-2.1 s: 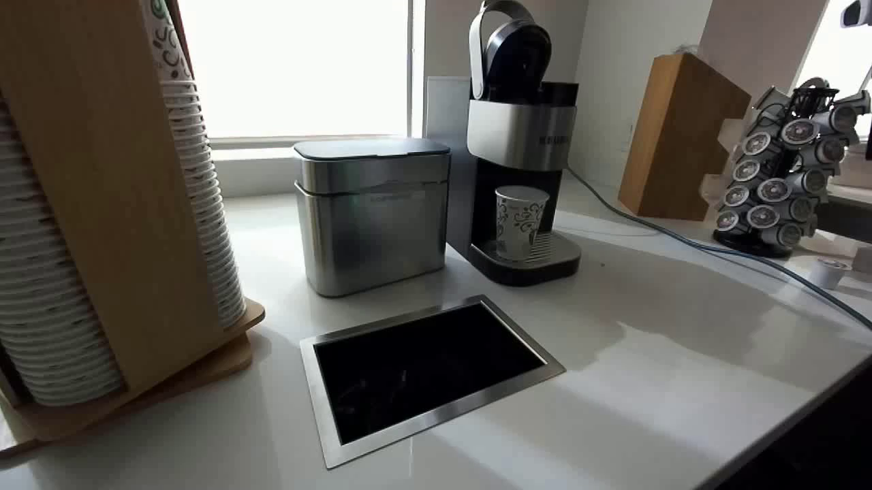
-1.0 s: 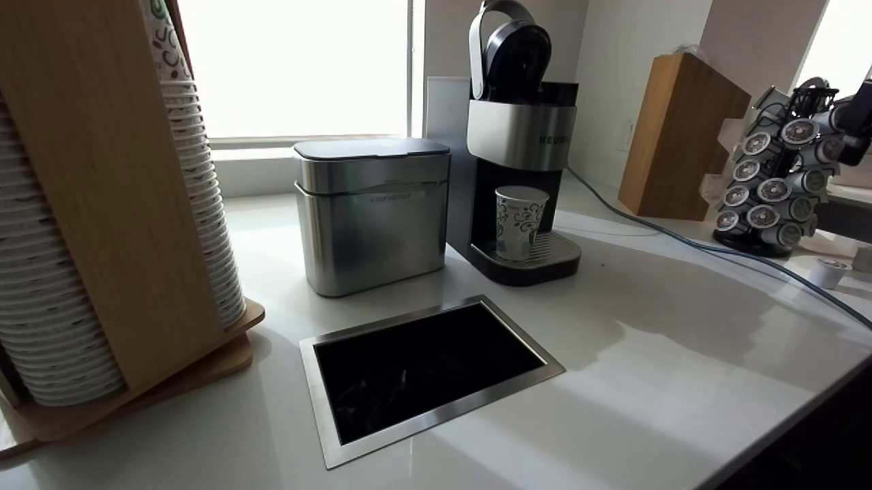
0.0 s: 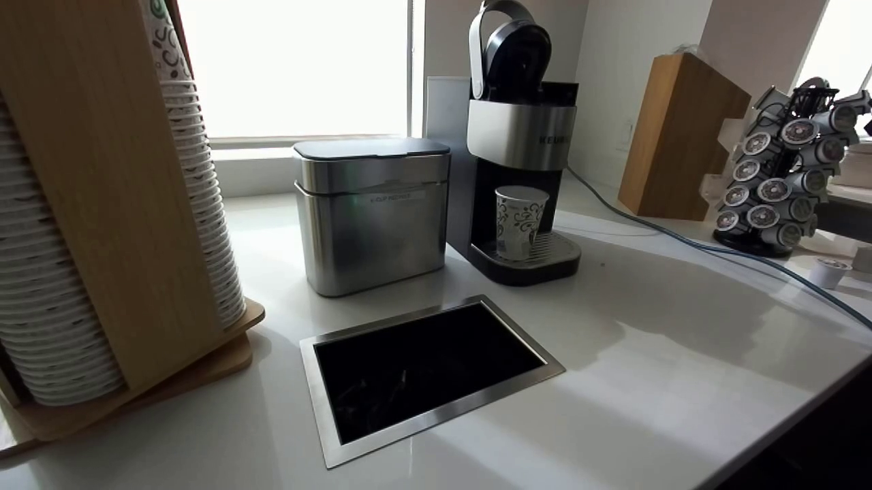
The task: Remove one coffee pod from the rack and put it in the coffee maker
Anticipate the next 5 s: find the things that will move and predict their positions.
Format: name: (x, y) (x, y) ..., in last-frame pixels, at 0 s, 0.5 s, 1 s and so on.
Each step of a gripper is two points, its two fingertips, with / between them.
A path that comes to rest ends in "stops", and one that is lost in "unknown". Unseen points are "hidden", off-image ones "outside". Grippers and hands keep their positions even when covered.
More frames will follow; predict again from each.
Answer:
black robot gripper: outside outside outside (856, 150)/(869, 139) (852, 147)/(861, 140) (847, 142)/(850, 142) (839, 139)/(838, 145) (823, 148)/(826, 150) (823, 152)/(820, 144) stops

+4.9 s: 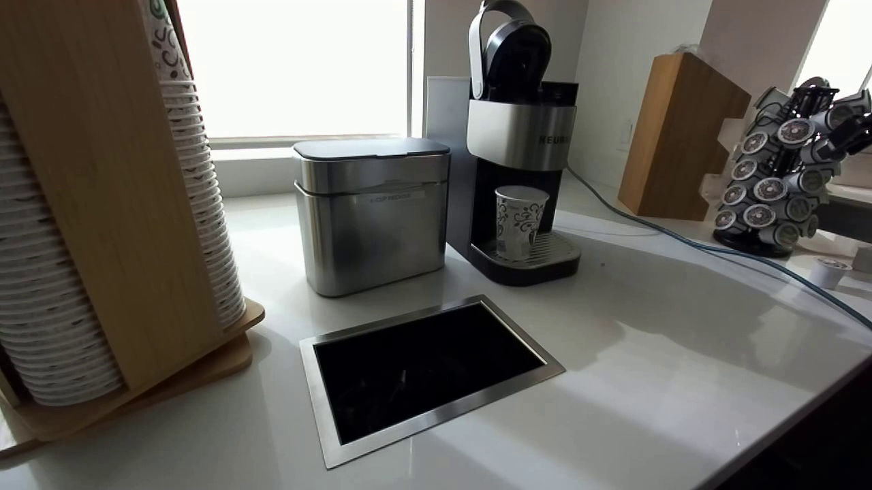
white coffee pod: (817, 152) (833, 150) (855, 140) (861, 135) hidden hidden hidden hidden hidden (814, 32) (753, 17)
black robot gripper: (822, 152)/(816, 143) (842, 150)/(835, 140) (864, 144)/(856, 133) outside outside outside outside outside outside (841, 22)/(824, 13) (784, 7)/(756, 0)

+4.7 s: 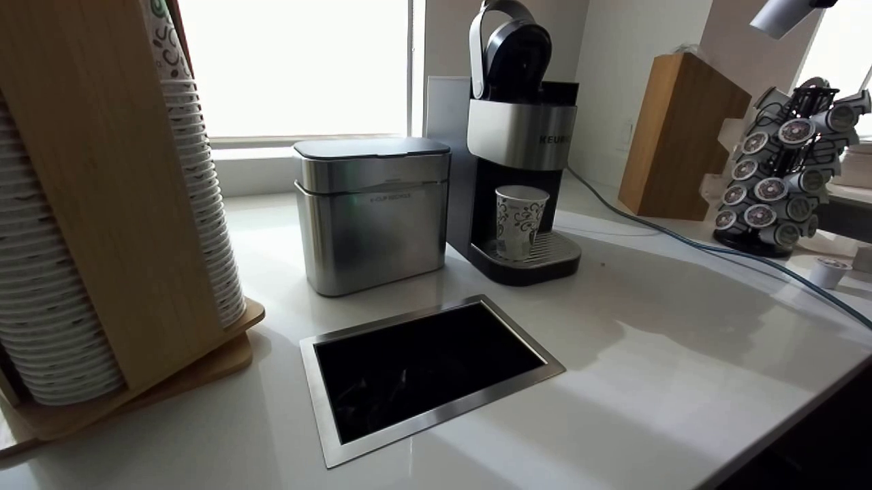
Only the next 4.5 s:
white coffee pod: (781, 14) (730, 19) (681, 23) (645, 19) (605, 44) (560, 61) (543, 73) (542, 78) (541, 86) (538, 91)
black robot gripper: (812, 4)/(788, 0) (759, 9)/(728, 0) (708, 12)/(671, 0) (669, 6)/(633, 5) (628, 32)/(587, 27) (582, 49)/(544, 43) (564, 62)/(529, 54) (562, 68)/(528, 59) (560, 75)/(526, 67) (558, 80)/(523, 72)

